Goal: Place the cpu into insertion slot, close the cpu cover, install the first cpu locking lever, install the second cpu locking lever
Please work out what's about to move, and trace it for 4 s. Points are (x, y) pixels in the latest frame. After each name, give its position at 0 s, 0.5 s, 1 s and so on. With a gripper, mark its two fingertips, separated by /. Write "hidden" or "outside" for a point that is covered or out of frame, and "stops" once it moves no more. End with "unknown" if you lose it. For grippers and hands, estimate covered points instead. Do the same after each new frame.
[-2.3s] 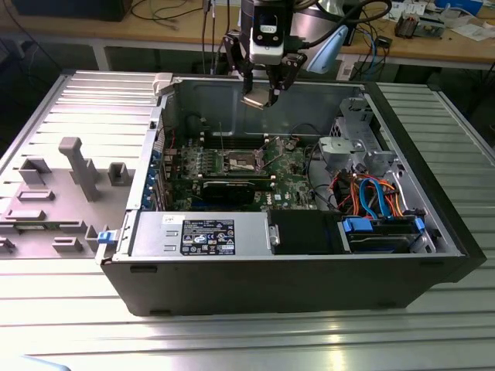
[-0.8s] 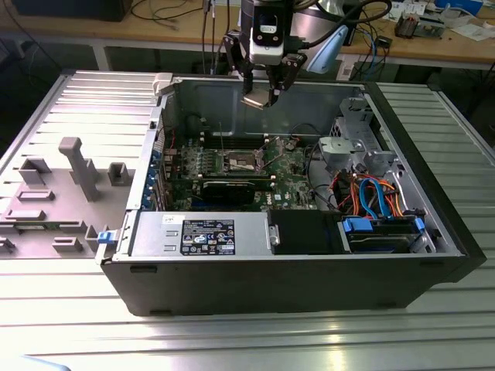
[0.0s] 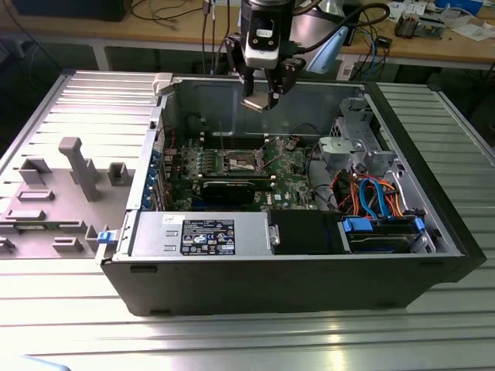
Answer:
gripper: (269, 114)/(249, 104) (268, 118)/(249, 107) (268, 121)/(249, 110) stops

